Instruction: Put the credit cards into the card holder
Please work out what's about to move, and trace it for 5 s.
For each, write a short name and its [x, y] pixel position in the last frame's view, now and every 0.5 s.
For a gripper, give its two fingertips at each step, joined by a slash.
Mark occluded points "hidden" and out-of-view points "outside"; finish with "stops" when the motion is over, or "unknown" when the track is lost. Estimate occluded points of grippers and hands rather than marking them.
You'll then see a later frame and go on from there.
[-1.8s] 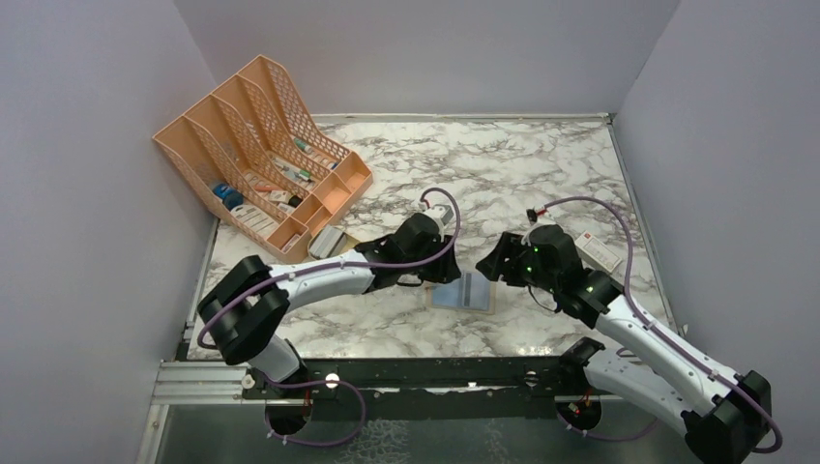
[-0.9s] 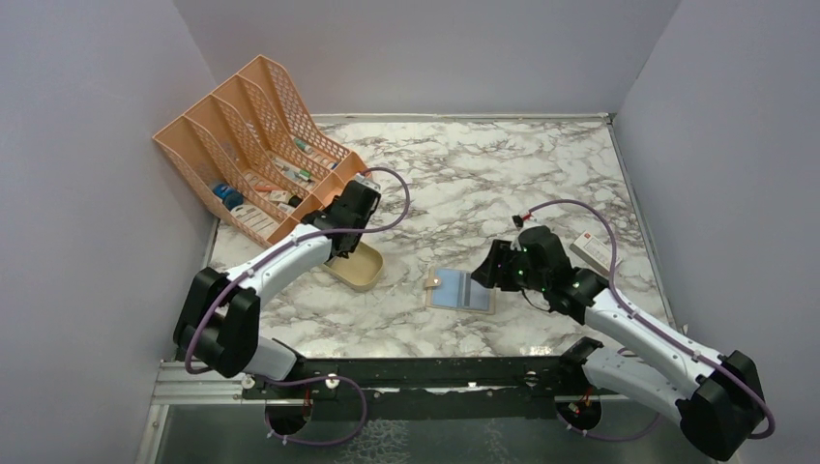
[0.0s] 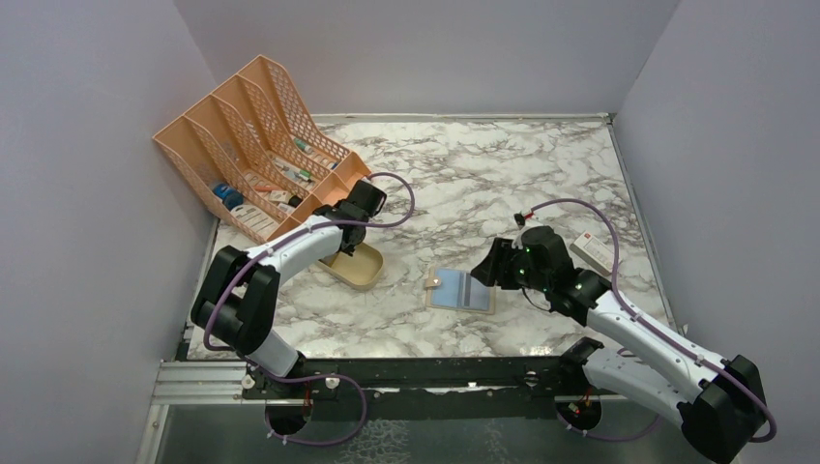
grey card with black stripe: hidden hidden hidden [419, 248] [442, 267] [450, 283] [451, 285] [455, 287] stops
robot's left gripper: [329, 236]/[336, 239] [338, 237]/[338, 237] [364, 224]/[364, 224] [413, 240]/[413, 240] [444, 261]/[444, 261] [448, 275]/[448, 275] stops
robot's right gripper: [473, 271]/[488, 272] [472, 273]/[486, 274] [470, 279]/[484, 280] [484, 280]/[494, 282] [484, 290]/[494, 291] [481, 288]/[489, 289] [481, 288]/[488, 289] [480, 293]/[487, 295] stops

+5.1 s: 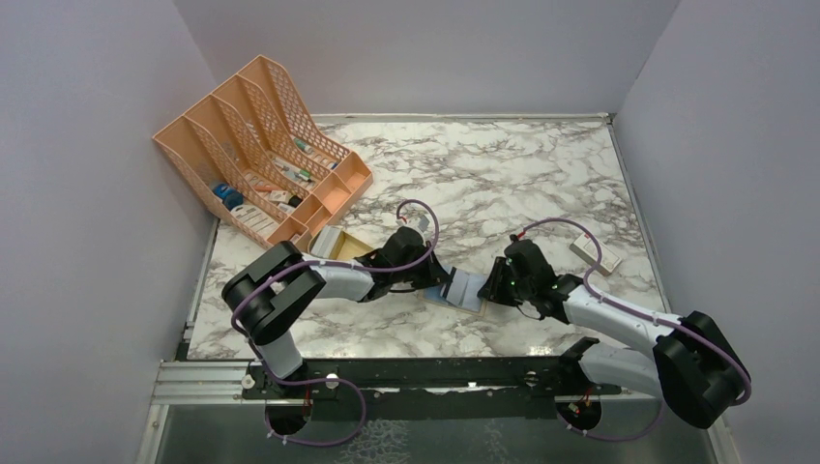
robot's left gripper: [451, 280]/[451, 280] [451, 278]/[451, 278] [449, 279]/[449, 279] [447, 277]/[447, 277] [453, 282]/[454, 282] [449, 285]/[459, 284] [456, 287]/[466, 287] [448, 288]/[462, 289] [451, 290]/[465, 290] [457, 291]/[469, 291] [450, 278]/[466, 281]

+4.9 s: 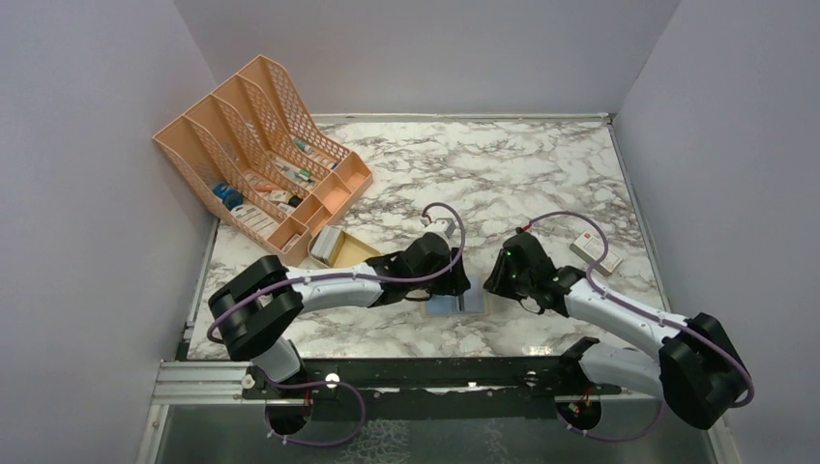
gold credit card: hidden hidden hidden hidden hidden hidden hidden hidden [389, 236] [416, 259] [428, 269]
robot's left gripper: [453, 282]/[468, 284] [413, 239]/[430, 246] [346, 225]/[364, 233] [325, 234]/[341, 243] [323, 242]/[336, 250] [325, 241]/[333, 246] [331, 242]/[333, 243] [342, 230]/[342, 230] [390, 240]/[390, 240] [420, 271]/[420, 271] [425, 268]/[425, 268]
robot's right gripper: [485, 285]/[495, 288] [481, 280]/[491, 281] [477, 281]/[488, 282] [477, 281]/[487, 281] [477, 280]/[487, 280] [476, 277]/[487, 277] [475, 275]/[486, 275] [470, 267]/[479, 268] [454, 262]/[458, 261] [444, 258]/[449, 258] [440, 259]/[442, 259]

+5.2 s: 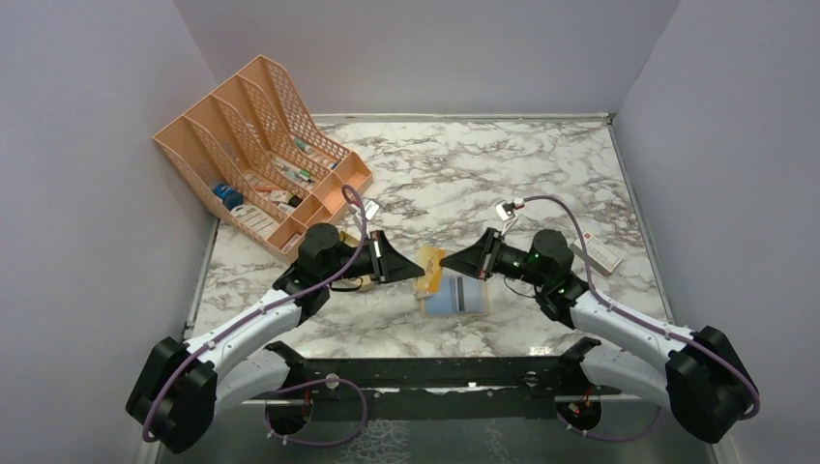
gold credit card: [429, 270] [443, 272] [452, 279] [455, 280] [457, 281] [458, 283] [461, 287] [460, 294] stops
robot's left gripper: [425, 271]/[425, 271] [419, 276]/[426, 276] [415, 285]/[415, 285] [423, 301]/[423, 301] stops
robot's right gripper: [441, 261]/[442, 261] [454, 265]/[455, 265] [460, 272]/[461, 272] [466, 267]/[467, 267] [465, 268]/[466, 268] [467, 273]/[468, 273] [469, 278]/[470, 278] [467, 286]/[468, 286] [463, 284]/[464, 284] [461, 284]/[462, 284] [461, 279]/[470, 281]

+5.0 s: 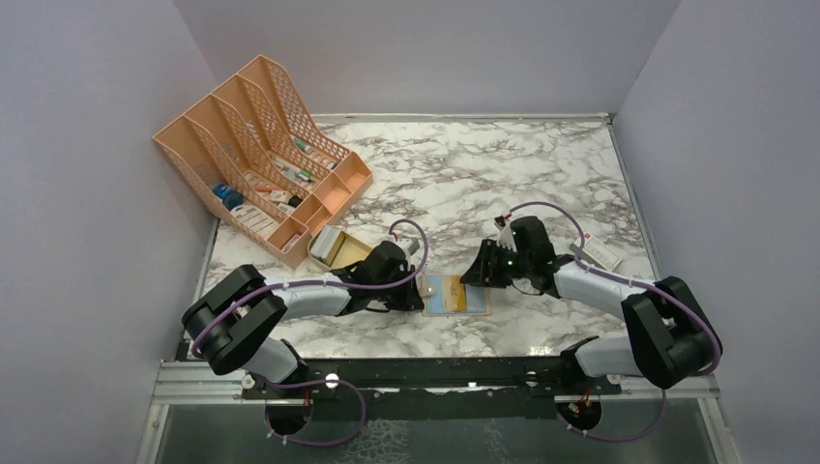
robot's left gripper: [424, 306]/[424, 306] [424, 306]/[424, 306] [425, 306]/[425, 306] [425, 306]/[425, 306] [426, 306]/[426, 306] [426, 306]/[426, 306] [426, 306]/[426, 306] [425, 306]/[425, 306] [421, 287]/[434, 291] [417, 288]/[437, 294] [417, 288]/[429, 292]
robot's right gripper: [461, 280]/[470, 282] [457, 288]/[462, 289] [457, 287]/[465, 289] [459, 288]/[468, 289] [448, 293]/[456, 294] [447, 293]/[456, 294] [445, 291]/[454, 293] [446, 292]/[455, 293] [459, 284]/[480, 287] [465, 285]/[492, 289] [462, 285]/[490, 292]

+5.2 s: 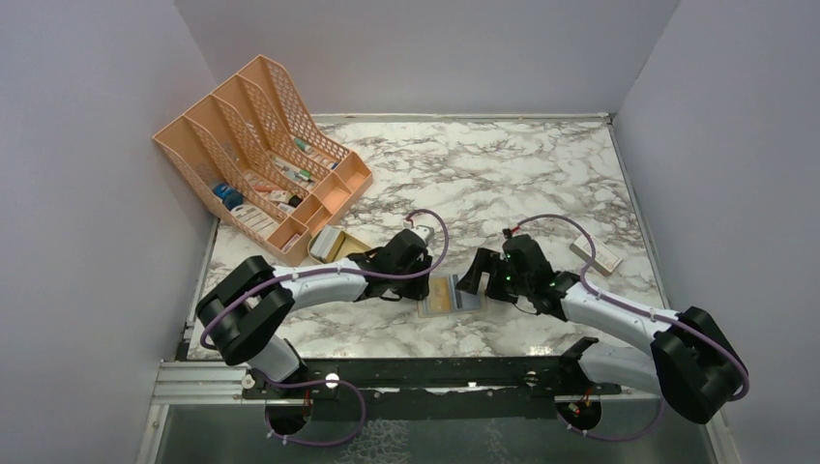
robot's left gripper: [418, 289]/[428, 292] [422, 292]/[429, 293] [434, 294]/[440, 295] [435, 295]/[443, 297] [433, 293]/[441, 295] [423, 297]/[432, 300] [425, 297]/[435, 308] [432, 295]/[442, 308] [432, 292]/[442, 304] [424, 289]/[433, 298] [426, 288]/[435, 296]
robot's right gripper: [458, 285]/[484, 292] [453, 286]/[476, 294] [448, 283]/[467, 290] [448, 292]/[462, 297] [451, 296]/[460, 299] [451, 295]/[461, 298] [455, 293]/[469, 297] stops

